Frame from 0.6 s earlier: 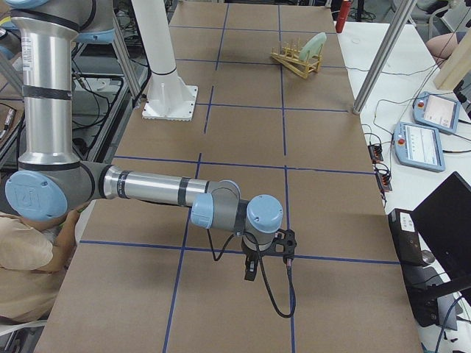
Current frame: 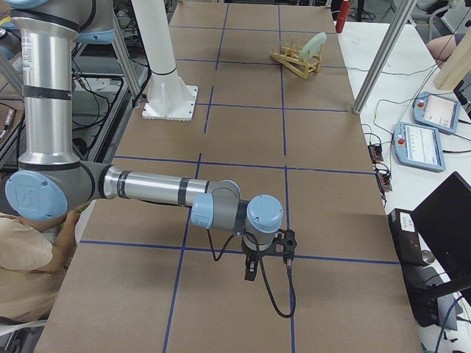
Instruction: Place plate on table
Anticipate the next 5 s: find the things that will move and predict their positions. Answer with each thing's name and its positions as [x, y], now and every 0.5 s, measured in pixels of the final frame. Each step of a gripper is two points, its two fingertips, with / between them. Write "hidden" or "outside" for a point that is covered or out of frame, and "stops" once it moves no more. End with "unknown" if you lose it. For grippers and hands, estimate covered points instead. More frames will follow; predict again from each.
pale green plate: [312, 47] [312, 47] [312, 47] [312, 47] [312, 47] [312, 47] [312, 47] [313, 44] [314, 35] [315, 27] [305, 30]
right gripper: outside outside outside outside [308, 24]/[319, 18] [311, 27]/[323, 20] [315, 32]/[327, 25] [317, 32]/[328, 26] [319, 22]/[328, 18] [322, 13]/[327, 11] [314, 19]/[316, 18]

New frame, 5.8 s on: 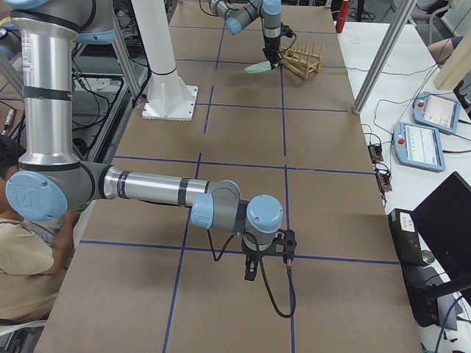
pale green plate: [259, 67] [252, 72] [246, 77] [241, 81] stops
right gripper: [273, 68]/[274, 65] [268, 75]/[270, 71] [264, 81]/[266, 77] [268, 72]/[270, 68] [295, 26]/[297, 21] outside outside outside outside outside outside

